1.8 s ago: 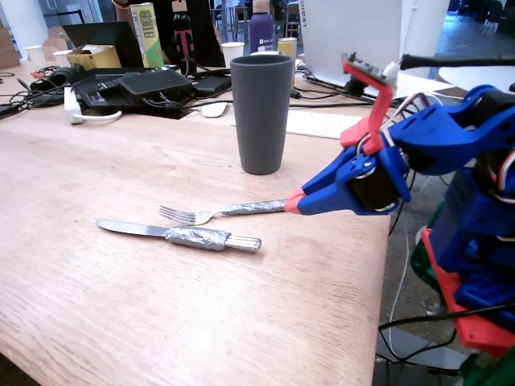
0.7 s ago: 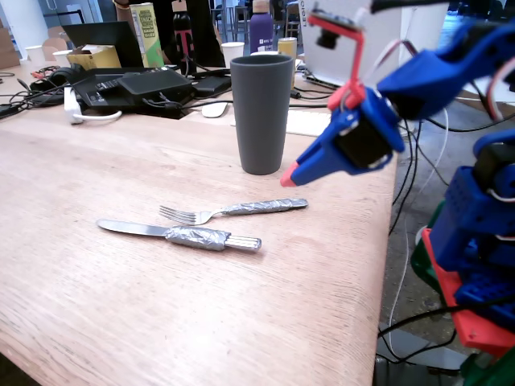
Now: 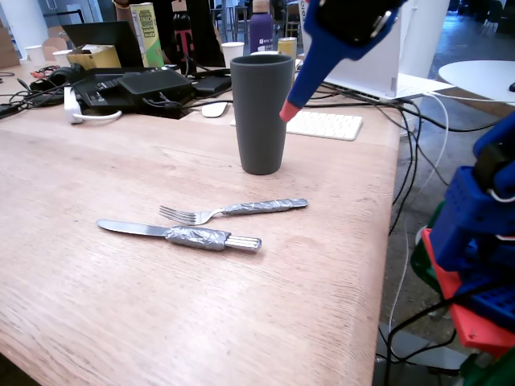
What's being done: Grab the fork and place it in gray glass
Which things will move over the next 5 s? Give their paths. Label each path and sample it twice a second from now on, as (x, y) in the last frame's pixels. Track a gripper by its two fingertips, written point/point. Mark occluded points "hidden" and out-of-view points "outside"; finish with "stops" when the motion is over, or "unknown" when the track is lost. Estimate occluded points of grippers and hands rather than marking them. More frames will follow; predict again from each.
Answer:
fork with taped handle: (234, 210) (234, 210) (234, 210) (234, 210) (234, 210) (234, 210) (234, 209) (235, 206) (233, 161) (257, 73) (272, 28)
gripper: (283, 121)/(283, 121) (277, 104)/(277, 104) (231, 124)/(231, 124) (241, 184)/(241, 184) (230, 190)/(229, 172) (240, 190)/(239, 170) (252, 210)/(249, 191) (251, 211)/(250, 207) (250, 191)/(249, 187) (253, 67)/(255, 62) outside

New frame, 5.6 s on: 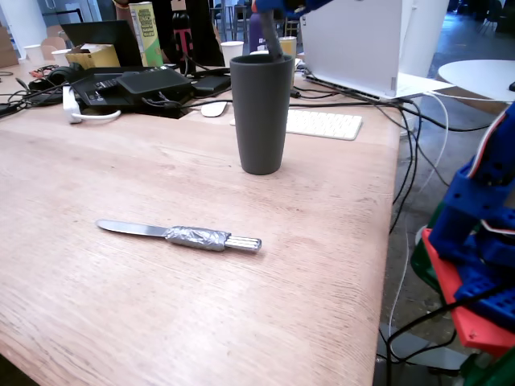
fork with taped handle: (266, 16) (262, 47) (249, 87) (251, 91) stops
gripper: (251, 5)/(256, 3) (247, 41)/(252, 38) (246, 22)/(269, 10) (224, 77)/(241, 63) (268, 182)/(278, 167) (286, 215)/(286, 215) stops

